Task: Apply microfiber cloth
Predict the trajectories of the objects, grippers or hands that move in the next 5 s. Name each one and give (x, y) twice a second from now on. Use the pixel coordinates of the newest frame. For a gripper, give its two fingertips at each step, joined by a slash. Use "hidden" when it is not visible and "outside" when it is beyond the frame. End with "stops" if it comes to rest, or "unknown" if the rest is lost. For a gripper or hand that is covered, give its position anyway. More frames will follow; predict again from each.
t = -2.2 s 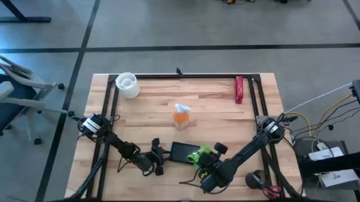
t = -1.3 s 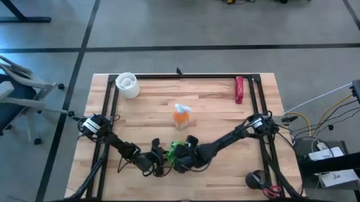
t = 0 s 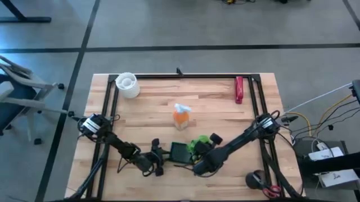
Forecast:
black tablet: (185, 153) (178, 157) (178, 157) (178, 157) (177, 157) (176, 157) (175, 157) (175, 155) (175, 154) (177, 152) (179, 150)
green microfiber cloth: (199, 147) (181, 146) (187, 148) (192, 150) (184, 153) (170, 152) (168, 156) (169, 152) (164, 153) (166, 154) (171, 150)
left gripper: (172, 152)/(170, 159) (172, 153)/(170, 159) (173, 153)/(171, 159) (173, 153)/(171, 159) (172, 153)/(170, 159) (170, 154)/(169, 160) (159, 156)/(157, 162) (160, 155)/(159, 161) (161, 154)/(160, 160) stops
right gripper: (196, 146)/(198, 147) (179, 145)/(181, 147) (185, 147)/(188, 149) (190, 149)/(192, 150) (182, 153)/(184, 154) (169, 151)/(170, 154) (168, 154)/(169, 157) (166, 150)/(168, 153) (162, 153)/(163, 155) (165, 153)/(166, 155) (172, 149)/(173, 150)

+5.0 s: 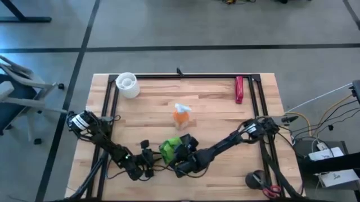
black tablet: (179, 150) (180, 151) (179, 153) (178, 155) (173, 169) (175, 171) (176, 171) (177, 171) (178, 169) (179, 167) (179, 164)
green microfiber cloth: (171, 150) (162, 159) (180, 154) (170, 159) (165, 167) (178, 172) (188, 162) (198, 152) (201, 151) stops
left gripper: (162, 153)/(162, 158) (162, 153)/(162, 158) (162, 153)/(162, 158) (162, 153)/(162, 158) (162, 153)/(162, 158) (162, 154)/(162, 159) (163, 156)/(162, 161) (164, 158)/(163, 164) (167, 154)/(166, 160) (168, 151)/(166, 157) (168, 148)/(167, 155)
right gripper: (172, 149)/(173, 150) (163, 159)/(164, 162) (181, 155)/(183, 157) (170, 159)/(171, 161) (166, 166)/(167, 168) (178, 171)/(180, 173) (187, 162)/(188, 163) (195, 153)/(197, 154) (197, 154)/(204, 155) (194, 171)/(203, 171) (186, 174)/(194, 171)

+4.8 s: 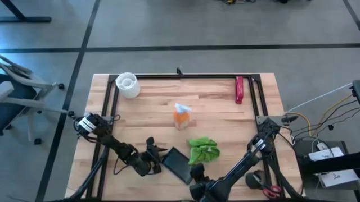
black tablet: (179, 166) (179, 163) (178, 165) (179, 160) (182, 153) (191, 142) (197, 147) stops
left gripper: (168, 149)/(166, 155) (168, 146)/(167, 153) (167, 148)/(167, 155) (162, 150)/(162, 156) (156, 151)/(155, 157) (156, 153)/(156, 158) (161, 155)/(161, 160) (164, 154)/(164, 159) (164, 153)/(165, 158) (168, 155)/(168, 160) (172, 157)/(173, 162)
right gripper: (188, 175)/(197, 172) (182, 173)/(190, 170) (182, 171)/(187, 168) (183, 165)/(187, 163) (185, 159)/(188, 158) (195, 151)/(198, 150) (200, 161)/(203, 160) (201, 163)/(204, 162) (201, 165)/(207, 164) (200, 163)/(207, 163) (199, 162)/(206, 162)

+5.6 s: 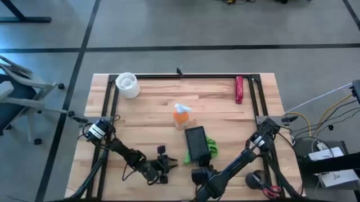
black tablet: (197, 144) (197, 144) (197, 145) (196, 145) (197, 144) (197, 144) (199, 143) (202, 141) (204, 140) stops
left gripper: (178, 160)/(178, 165) (183, 156)/(183, 161) (187, 153)/(187, 158) (190, 150)/(190, 155) (184, 147)/(184, 152) (178, 143)/(178, 148) (175, 142)/(175, 145) stops
right gripper: (199, 159)/(204, 159) (197, 157)/(202, 158) (195, 154)/(199, 156) (194, 153)/(198, 155) (195, 152)/(200, 155) (195, 152)/(200, 155) (197, 150)/(201, 153) (200, 148)/(203, 152) (202, 146)/(205, 150) stops

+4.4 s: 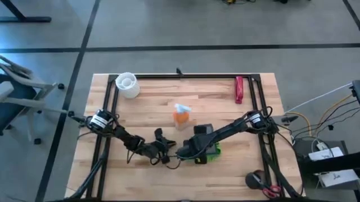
black tablet: (205, 140) (206, 140) (212, 136) (221, 131) stops
green microfiber cloth: (204, 149) (204, 149) (204, 149) (203, 149) (202, 149) (183, 152) (172, 154) (174, 145) (177, 154) (176, 148) (174, 139)
left gripper: (176, 142)/(176, 145) (176, 142)/(176, 145) (176, 142)/(176, 145) (176, 142)/(176, 144) (177, 142)/(177, 145) (174, 150)/(173, 155) (171, 155)/(170, 160) (172, 147)/(173, 150) (175, 156)/(175, 158) (174, 150)/(174, 153) (173, 141)/(173, 144)
right gripper: (203, 144)/(206, 149) (203, 144)/(205, 149) (208, 142)/(211, 147) (215, 141)/(220, 146) (207, 148)/(211, 153) (185, 153)/(186, 157) (180, 157)/(182, 161) (200, 156)/(206, 159) (217, 147)/(224, 151) (222, 135)/(229, 142) (220, 129)/(227, 138)

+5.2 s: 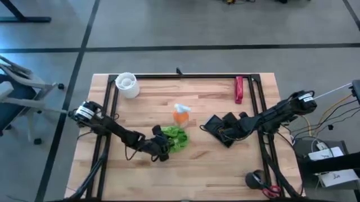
black tablet: (220, 131) (206, 144) (192, 162) (192, 163) (191, 163) (191, 163) (190, 163) (187, 168) (178, 173) (173, 177) (172, 177)
green microfiber cloth: (174, 139) (173, 140) (173, 140) (173, 140) (173, 140) (172, 140) (172, 140) (168, 142) stops
left gripper: (173, 142)/(174, 145) (177, 149)/(177, 161) (181, 151)/(183, 162) (180, 151)/(182, 161) (180, 151)/(182, 161) (180, 151)/(182, 161) (180, 151)/(182, 161) (171, 157)/(169, 166) (171, 164)/(167, 175) (173, 170)/(168, 181) (172, 173)/(169, 179)
right gripper: (218, 130)/(226, 138) (210, 141)/(215, 148) (199, 159)/(201, 163) (198, 163)/(201, 167) (196, 165)/(199, 167) (192, 167)/(196, 168) (189, 169)/(193, 168) (189, 173)/(193, 171) (184, 177)/(187, 174) (181, 180)/(184, 177) (181, 180)/(184, 177)

